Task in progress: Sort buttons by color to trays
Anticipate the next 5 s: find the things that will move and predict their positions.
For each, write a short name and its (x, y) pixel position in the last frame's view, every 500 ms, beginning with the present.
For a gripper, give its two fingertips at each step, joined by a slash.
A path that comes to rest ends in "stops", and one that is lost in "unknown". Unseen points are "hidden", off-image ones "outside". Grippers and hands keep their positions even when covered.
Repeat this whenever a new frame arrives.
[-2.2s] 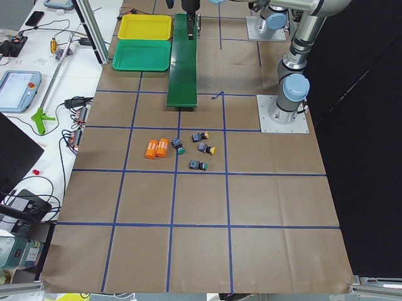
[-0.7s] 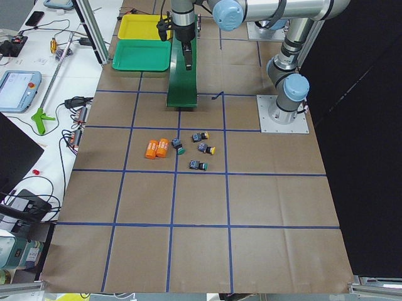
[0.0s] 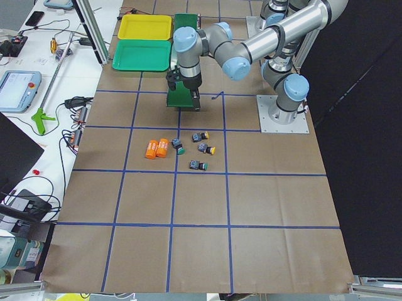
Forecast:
yellow push button: (200, 136) (200, 136) (200, 136) (200, 136) (199, 135) (196, 131) (184, 113) (178, 92) (180, 80) (182, 79) (183, 78)
robot's left gripper: (198, 111)/(195, 97) (199, 130)/(197, 116) (197, 137)/(196, 123) (200, 141)/(199, 128) (202, 140)/(201, 131) (200, 138)/(199, 132) (183, 118)/(185, 111) (176, 95)/(181, 90) (177, 84)/(184, 81) (180, 79)/(187, 79) (179, 79)/(189, 79)
robot's right gripper: outside outside outside outside outside outside outside outside outside (208, 10)/(192, 9) (206, 14)/(191, 13)

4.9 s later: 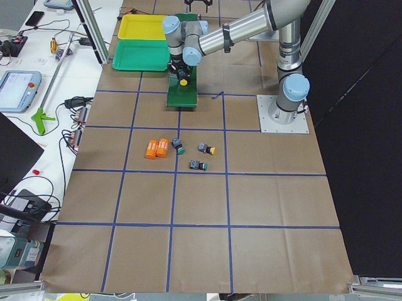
yellow push button: (183, 78) hidden hidden hidden hidden hidden (183, 41) (180, 27) (177, 14) (166, 15) (157, 18)
yellow push button: (207, 149) (207, 149) (207, 149) (206, 148) (204, 148) (201, 147) (198, 139) (192, 112) (186, 85) (186, 82) (186, 80)
robot's left gripper: (180, 79)/(188, 79) (174, 82)/(188, 81) (174, 103)/(190, 96) (186, 132)/(197, 119) (197, 151)/(204, 137) (203, 153)/(206, 146) (191, 142)/(195, 136) (178, 105)/(185, 101) (182, 83)/(189, 82) (182, 82)/(189, 81) (174, 79)/(190, 77)
robot's right gripper: (206, 14)/(191, 13) (206, 15)/(191, 15) (202, 17)/(187, 17) (195, 30)/(180, 29) (193, 45)/(178, 44) (191, 48)/(177, 47) (187, 43)/(176, 42) (183, 37)/(177, 37) (180, 19)/(174, 18) (168, 13)/(162, 13) (160, 21)/(154, 20)

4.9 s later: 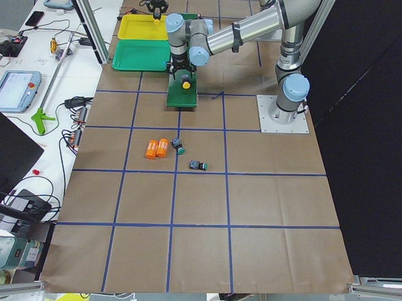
yellow push button: (157, 18) (158, 21) (158, 25) (159, 28) stops
yellow push button: (186, 82) (186, 75) (186, 69) (187, 63) (187, 57) (187, 52) (187, 46) (185, 39) (178, 29) (170, 18) (163, 11)
green push button: (199, 166) (199, 166) (199, 166) (199, 166) (199, 166) (196, 160) (187, 135) (181, 114) (182, 102) (184, 90) (185, 80)
robot's left gripper: (176, 80)/(191, 78) (171, 92)/(188, 88) (176, 128)/(191, 118) (185, 155)/(194, 140) (192, 171)/(197, 156) (197, 171)/(200, 163) (187, 152)/(191, 145) (175, 109)/(182, 105) (176, 83)/(183, 81) (181, 81)/(188, 80) (179, 81)/(189, 79)
robot's right gripper: (160, 19)/(155, 18) (162, 22)/(153, 21) (168, 11)/(154, 9) (182, 15)/(167, 13) (186, 28)/(171, 26) (187, 45)/(173, 44) (191, 46)/(176, 46) (192, 42)/(180, 43) (188, 37)/(181, 37) (181, 21)/(175, 21) (163, 12)/(157, 12)

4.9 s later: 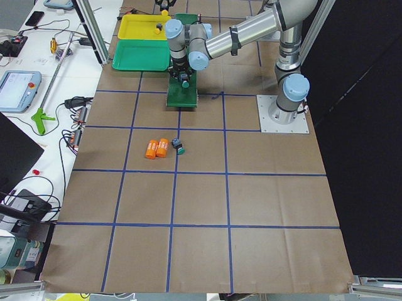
yellow push button: (165, 9) (156, 19) (150, 26) (150, 27) (150, 27) (150, 27) (150, 27) (150, 27) (150, 27) (150, 27) hidden
green push button: (185, 80) hidden hidden hidden (186, 54) (186, 51) (186, 45) (186, 40) (185, 35) (178, 24) (170, 25)
green push button: (178, 146) (178, 146) (178, 146) (178, 146) (178, 146) (178, 146) (178, 146) (178, 146) (177, 143) (178, 113) (180, 96)
robot's left gripper: (180, 81)/(189, 80) (171, 82)/(187, 78) (169, 101)/(184, 94) (172, 117)/(186, 107) (174, 129)/(187, 119) (176, 147)/(189, 136) (177, 151)/(189, 140) (177, 153)/(186, 144) (176, 147)/(181, 142) (175, 119)/(181, 115) (179, 91)/(186, 90)
robot's right gripper: (167, 13)/(161, 12) (154, 18)/(148, 17) (154, 24)/(146, 22) (161, 15)/(147, 12) (180, 21)/(165, 19) (192, 31)/(177, 30) (192, 42)/(177, 40) (191, 40)/(178, 39) (189, 38)/(182, 38) (183, 28)/(177, 27) (168, 22)/(162, 21)

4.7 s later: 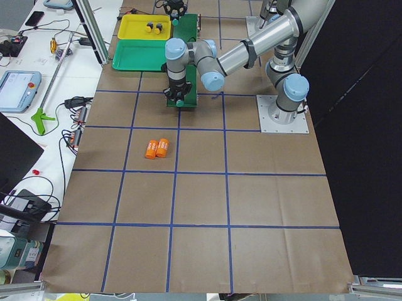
green push button: (175, 18) (166, 30) (157, 43) (154, 53) (155, 57) stops
green push button: (179, 98) (180, 93) (182, 88) hidden hidden (183, 68) (184, 63) (184, 57) (184, 52) (184, 47) (183, 41)
orange cylinder: (163, 148) (163, 148) (163, 148) (163, 148) (163, 148) (163, 148) (164, 148) (166, 149) (167, 149) (169, 149) (170, 145)
robot's left gripper: (176, 102)/(183, 100) (180, 89)/(187, 88) (178, 89)/(188, 88) (170, 95)/(186, 92) (160, 114)/(177, 109) (152, 136)/(170, 132) (153, 146)/(171, 143) (157, 146)/(174, 144) (159, 147)/(176, 144) (162, 151)/(179, 148) (166, 152)/(176, 149)
robot's right gripper: (178, 22)/(171, 21) (162, 26)/(155, 25) (157, 46)/(151, 45) (158, 46)/(146, 43) (171, 27)/(156, 25) (188, 18)/(173, 18) (192, 28)/(177, 27) (192, 43)/(178, 41) (196, 49)/(181, 48) (195, 47)/(181, 46) (192, 43)/(181, 43)

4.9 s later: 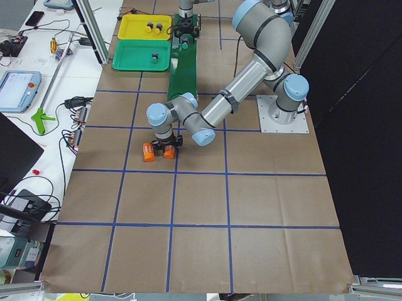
green push button: (185, 43) (176, 34) (167, 26) (158, 24) (147, 38) hidden hidden (144, 54) stops
orange cylinder: (170, 149) (173, 128) (177, 106) (180, 90) (183, 87) (184, 82) (184, 76) (184, 69) (185, 63) (185, 57) (185, 51)
robot's left gripper: (165, 152)/(177, 149) (167, 144)/(176, 142) (170, 110)/(179, 107) (178, 92)/(187, 91) (178, 92)/(189, 89) (168, 95)/(185, 90) (156, 112)/(172, 105) (136, 129)/(153, 120) (137, 150)/(152, 140) (141, 158)/(156, 149) (145, 156)/(154, 151)
robot's right gripper: (193, 44)/(181, 44) (187, 38)/(181, 38) (178, 23)/(172, 22) (159, 24)/(152, 23) (147, 41)/(141, 39) (148, 47)/(139, 45) (160, 28)/(145, 26) (182, 8)/(167, 8) (193, 5)/(178, 4) (198, 9)/(183, 10) (195, 12)/(180, 11)

